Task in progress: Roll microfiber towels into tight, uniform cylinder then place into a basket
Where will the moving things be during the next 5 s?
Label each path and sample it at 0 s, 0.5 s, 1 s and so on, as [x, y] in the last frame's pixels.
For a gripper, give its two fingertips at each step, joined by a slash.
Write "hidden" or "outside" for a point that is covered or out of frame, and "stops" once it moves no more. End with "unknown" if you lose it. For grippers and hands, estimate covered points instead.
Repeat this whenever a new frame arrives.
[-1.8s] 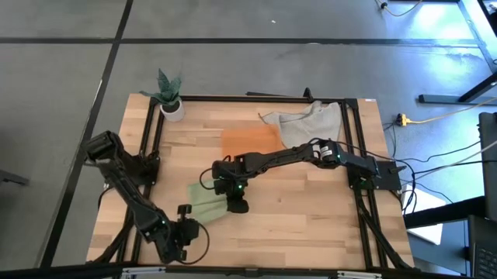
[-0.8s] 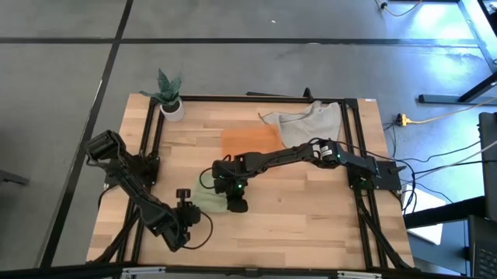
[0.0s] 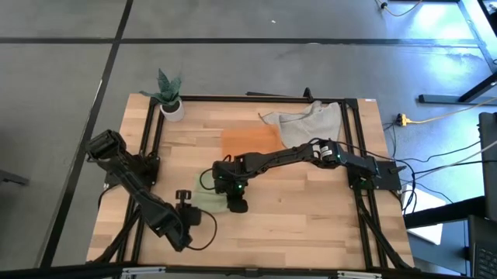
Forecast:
green microfiber towel: [213, 195] [214, 193] [214, 192] [214, 192] [214, 198] [214, 206] [214, 202] [214, 195] [217, 195] [217, 190] [221, 204]
robot's left gripper: [192, 213]/[192, 218] [196, 206]/[195, 210] [197, 210]/[197, 214] [198, 209]/[198, 214] [195, 214]/[195, 214] [195, 229]/[195, 229] [195, 219]/[195, 219] [199, 209]/[199, 209] [197, 213]/[197, 213] [201, 203]/[201, 203] [195, 234]/[195, 234]
robot's right gripper: [229, 207]/[228, 207] [228, 207]/[228, 206] [228, 206]/[228, 206] [228, 206]/[228, 206] [229, 208]/[228, 207] [235, 224]/[235, 223] [231, 211]/[231, 210] [229, 199]/[229, 198] [234, 208]/[234, 207] [237, 195]/[237, 194] [247, 220]/[247, 219]

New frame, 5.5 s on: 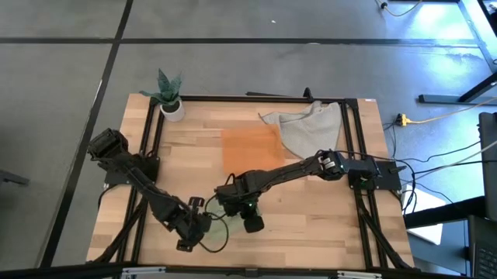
green microfiber towel: [225, 219] [225, 216] [224, 215] [224, 215] [224, 214] [223, 211] [222, 206] [222, 201] stops
robot's left gripper: [201, 228]/[201, 228] [196, 227]/[196, 227] [197, 226]/[197, 226] [206, 208]/[206, 208] [207, 206]/[207, 206] [205, 207]/[205, 207] [204, 208]/[204, 208] [204, 208]/[204, 208] [204, 209]/[204, 209] [197, 208]/[197, 208] [204, 210]/[204, 210]
robot's right gripper: [246, 219]/[246, 218] [243, 216]/[243, 215] [243, 217]/[243, 216] [244, 220]/[244, 219] [243, 218]/[243, 217] [237, 206]/[237, 205] [232, 194]/[232, 193] [227, 187]/[227, 186] stops

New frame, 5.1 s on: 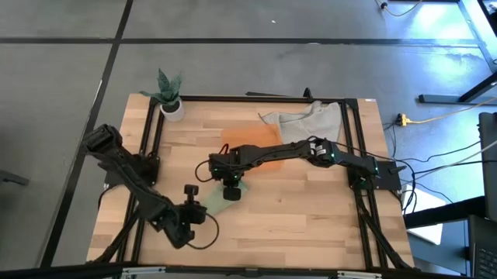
robot's right gripper: [227, 184]/[227, 183] [227, 185]/[227, 184] [226, 193]/[225, 189] [228, 189]/[226, 181] [241, 197]/[236, 189] [242, 199]/[237, 191] [241, 199]/[237, 191] [232, 201]/[228, 193] [229, 201]/[228, 192] [238, 202]/[234, 194] [241, 204]/[232, 186]

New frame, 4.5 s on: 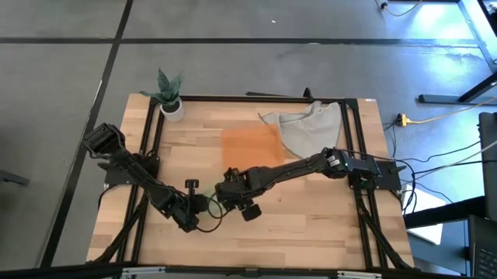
robot's right gripper: [238, 202]/[234, 194] [241, 204]/[232, 186] [236, 202]/[225, 184] [232, 201]/[221, 185] [228, 199]/[216, 183] stops

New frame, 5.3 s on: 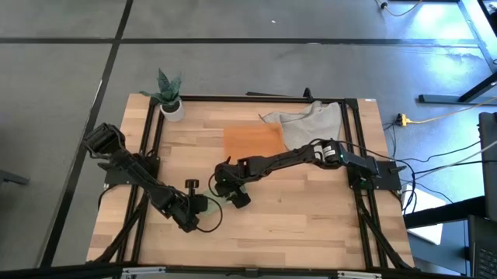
green microfiber towel: [221, 198] [221, 198] [221, 198] [221, 197] [220, 196] [217, 179] [237, 142] [251, 128] [246, 137] stops
robot's left gripper: [204, 204]/[204, 204] [204, 205]/[204, 205] [205, 205]/[205, 205] [209, 209]/[209, 209] [203, 209]/[203, 209] [193, 215]/[193, 215] [193, 214]/[193, 214] [193, 211]/[193, 211] [194, 208]/[194, 208] stops
robot's right gripper: [228, 199]/[219, 182] [227, 197]/[220, 184] [225, 193]/[222, 188] [225, 191]/[224, 190] [226, 191]/[225, 189] [221, 175]/[220, 172] [243, 138]/[243, 135] [255, 131]/[255, 128] [248, 135]/[248, 133] stops

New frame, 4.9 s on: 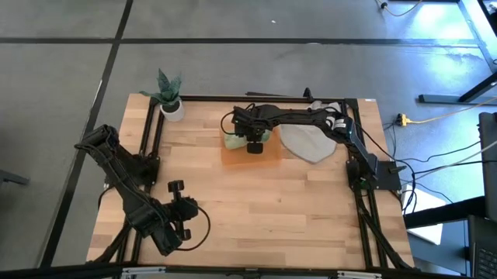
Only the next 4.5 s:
robot's right gripper: [251, 137]/[251, 133] [251, 139]/[251, 129] [248, 135]/[249, 126] [250, 127]/[252, 117] [279, 120]/[282, 109] [305, 136]/[313, 129] [306, 155]/[313, 148] [309, 160]/[315, 154] [310, 156]/[316, 152] [311, 155]/[312, 155]

